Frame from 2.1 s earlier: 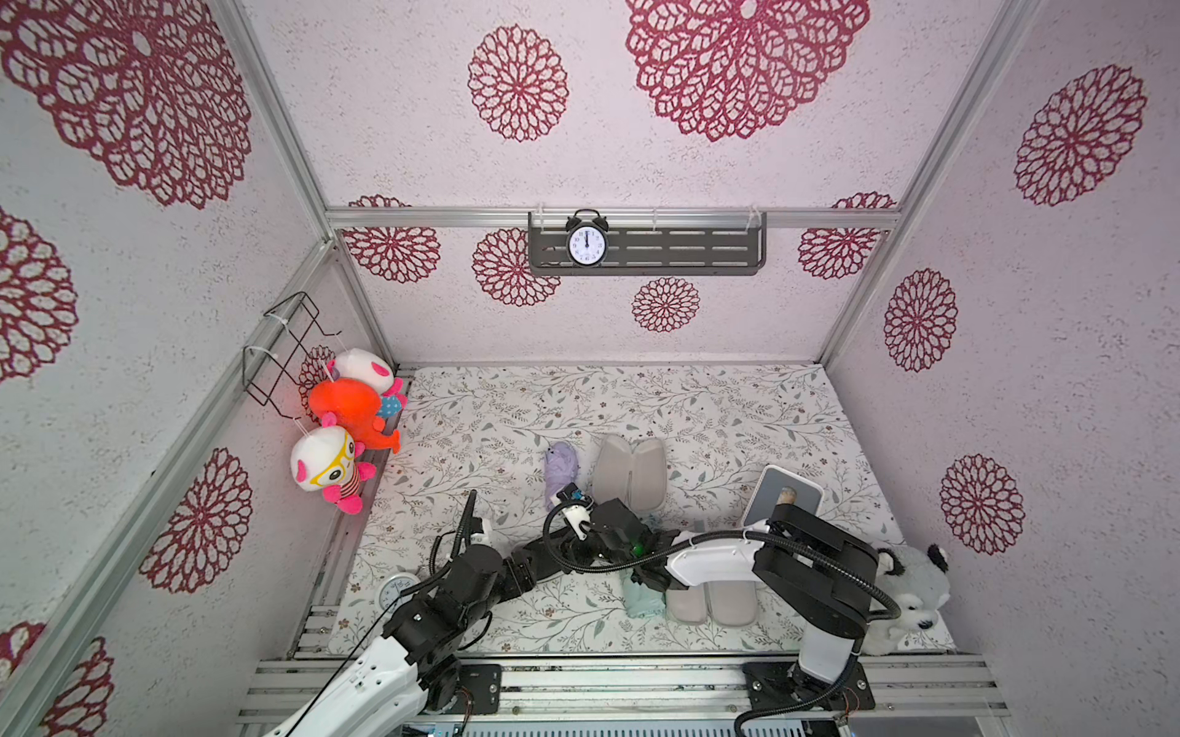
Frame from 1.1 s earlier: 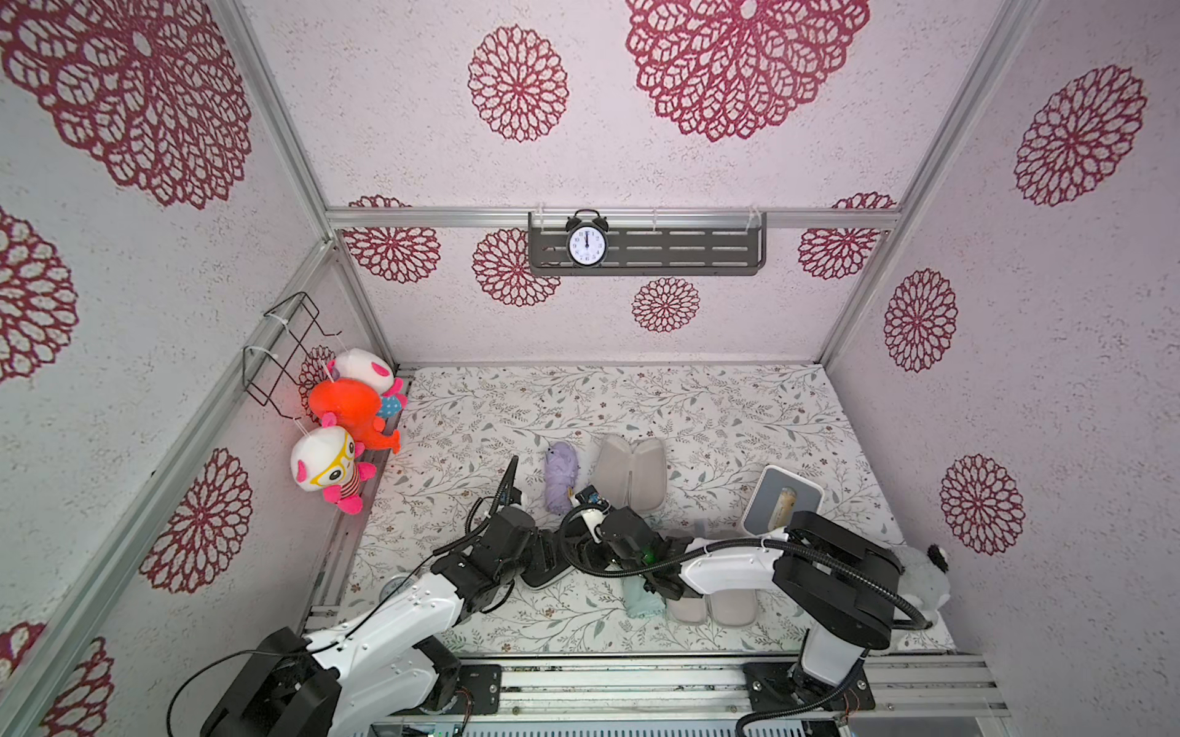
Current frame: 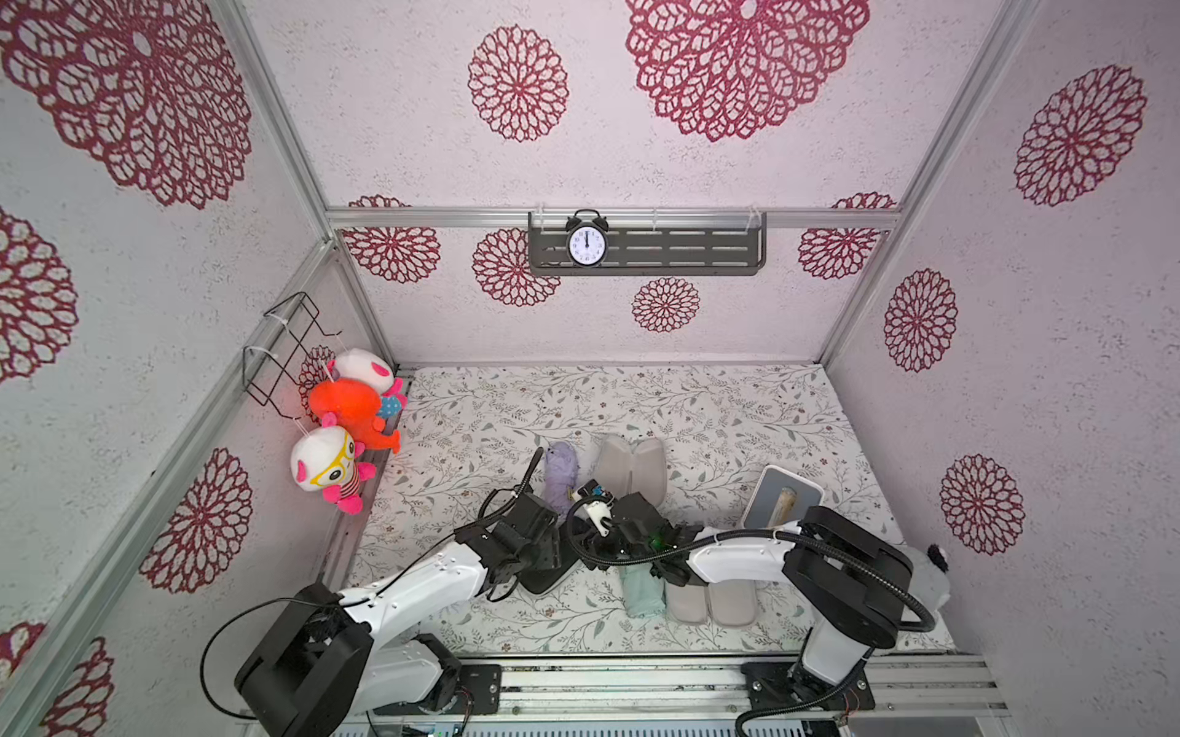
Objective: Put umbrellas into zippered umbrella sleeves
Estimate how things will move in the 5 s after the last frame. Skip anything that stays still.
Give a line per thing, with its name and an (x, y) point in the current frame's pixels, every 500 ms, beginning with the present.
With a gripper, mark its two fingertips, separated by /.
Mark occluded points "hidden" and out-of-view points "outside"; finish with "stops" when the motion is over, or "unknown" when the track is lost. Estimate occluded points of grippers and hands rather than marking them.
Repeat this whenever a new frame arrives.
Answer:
robot's right gripper: (567, 541)/(589, 521) (552, 539)/(570, 522) (542, 540)/(561, 517) (584, 579)/(594, 556) (574, 583)/(582, 562) (572, 575)/(580, 556) (574, 572)/(580, 558) (570, 567)/(574, 557) (572, 561)/(573, 560) (571, 569)/(572, 568) (566, 590)/(567, 588)

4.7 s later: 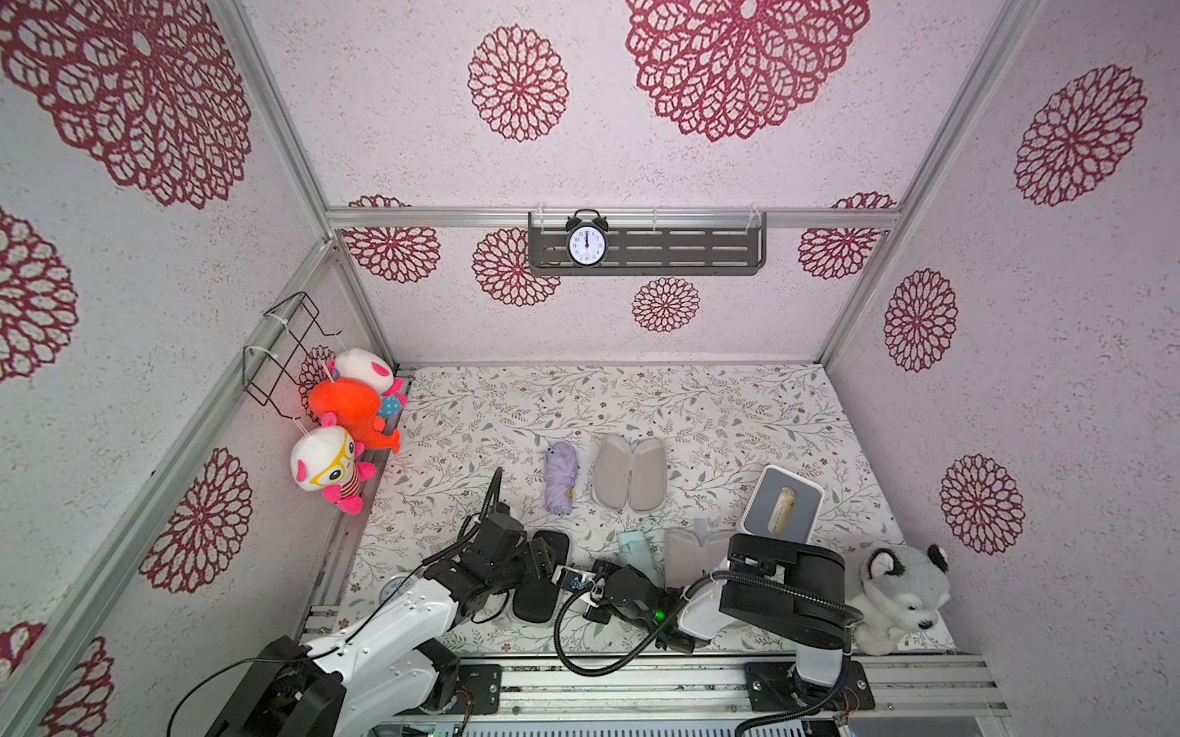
robot's right gripper: (568, 577)/(569, 575) (561, 606)/(561, 604) (552, 625)/(552, 623) (557, 608)/(558, 606) (567, 585)/(568, 583) (564, 598)/(565, 597) (568, 606)/(569, 604) (562, 611)/(563, 609) (557, 611)/(558, 610) (554, 611)/(555, 609) (583, 591)/(584, 589)

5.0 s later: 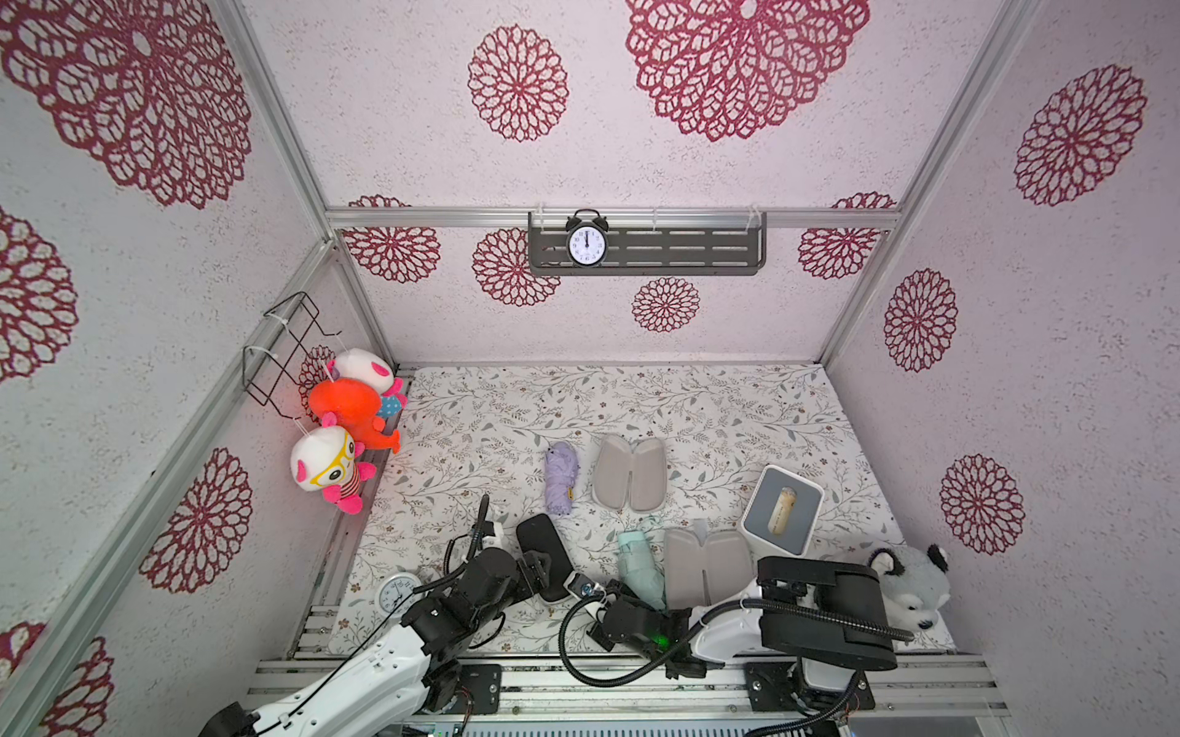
black zippered umbrella sleeve: (546, 556) (547, 554) (547, 551) (548, 551) (549, 551) (550, 551) (551, 548) (551, 544) (554, 540) stops
robot's left gripper: (519, 573)/(550, 560) (526, 536)/(561, 529) (510, 524)/(549, 519) (513, 527)/(543, 520) (514, 530)/(538, 522) (517, 529)/(542, 519) (522, 568)/(557, 557) (541, 579)/(571, 569) (547, 574)/(569, 566) stops

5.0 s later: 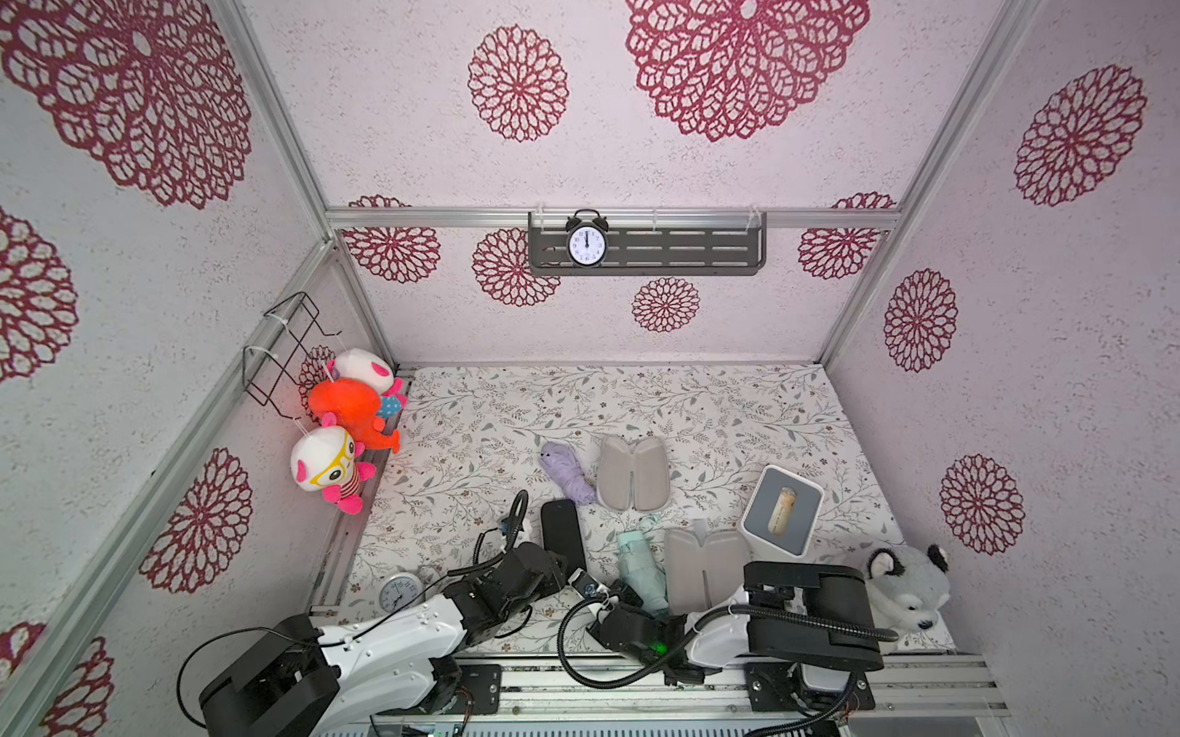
black zippered umbrella sleeve: (562, 540) (555, 542) (546, 546) (539, 550) (540, 546) (538, 543) (537, 542) (537, 542) (541, 540) stops
robot's left gripper: (551, 568)/(566, 562) (549, 567)/(561, 561) (532, 577)/(545, 570) (525, 579)/(540, 571) (526, 576)/(541, 569) (525, 574)/(540, 566) (523, 579)/(548, 567) (516, 579)/(548, 568) (530, 581)/(556, 575) (539, 571)/(570, 564) (523, 544)/(552, 537)
robot's right gripper: (584, 588)/(585, 587) (577, 590)/(578, 589) (567, 607)/(578, 588) (562, 603)/(571, 585) (557, 605)/(566, 591) (557, 592)/(563, 585) (562, 588)/(564, 586) (573, 582)/(576, 577) (567, 590)/(572, 582) (576, 584)/(586, 573) (586, 572)/(595, 562)

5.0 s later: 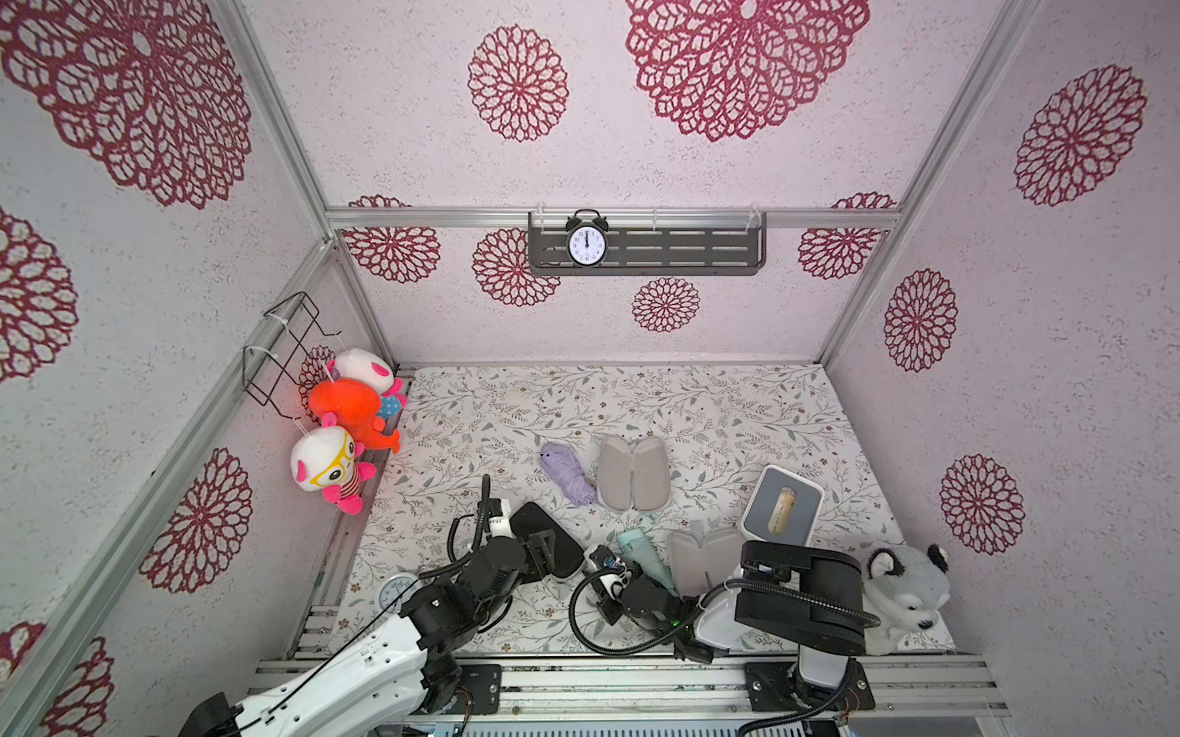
robot's left gripper: (524, 542)/(553, 535) (532, 525)/(560, 519) (543, 524)/(567, 519) stops
robot's right gripper: (585, 571)/(595, 562) (576, 567)/(582, 560) (576, 566)/(580, 560) (576, 562)/(579, 558) (575, 563)/(577, 561) (569, 574)/(570, 572) (580, 574)/(585, 568) (570, 565)/(579, 557) (571, 560)/(573, 559) stops

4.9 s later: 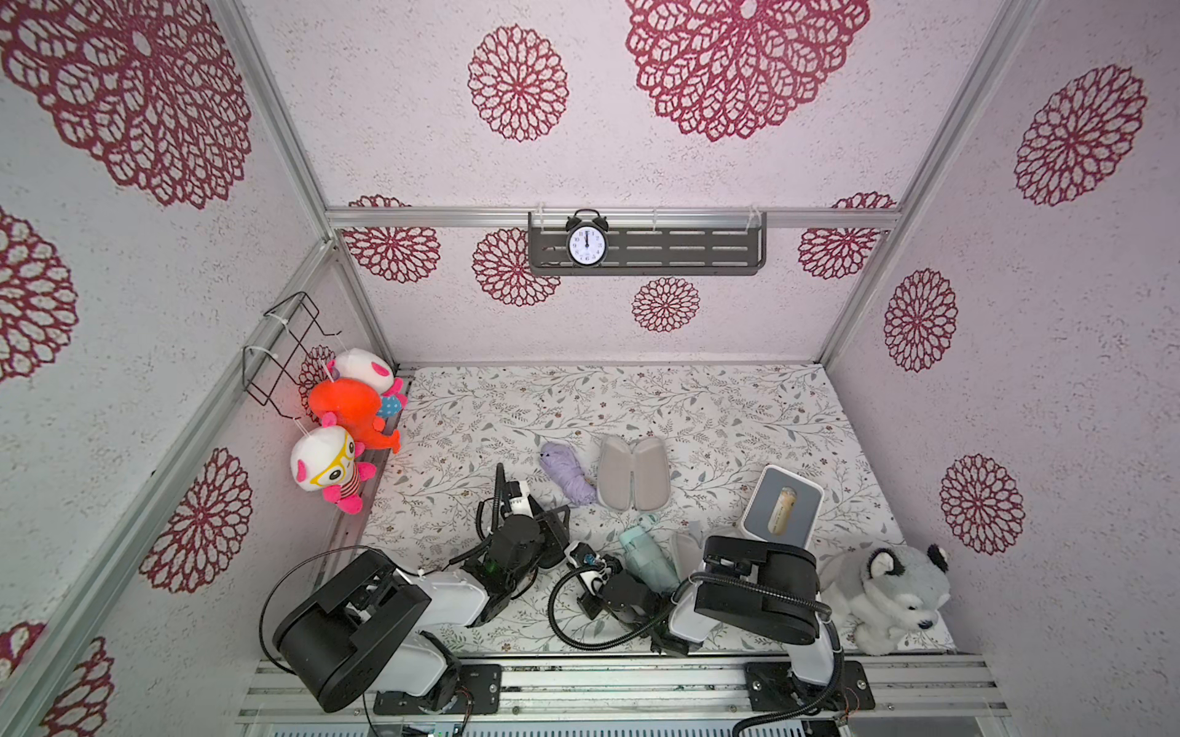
robot's left gripper: (550, 518)/(569, 512) (550, 519)/(568, 513) (551, 518)/(568, 512) (552, 518)/(569, 512) (552, 519)/(568, 513) (552, 518)/(569, 512) (553, 517)/(570, 511) (553, 517)/(570, 511) (536, 519)/(562, 512) (520, 572)/(557, 566) (505, 593)/(543, 586)
robot's right gripper: (569, 566)/(570, 564) (560, 575)/(561, 573) (554, 586)/(555, 584) (562, 583)/(565, 580) (554, 577)/(562, 569) (557, 566)/(560, 563) (557, 566)/(559, 565) (540, 580)/(541, 578) (559, 577)/(564, 570) (557, 570)/(573, 553) (563, 580)/(580, 562)

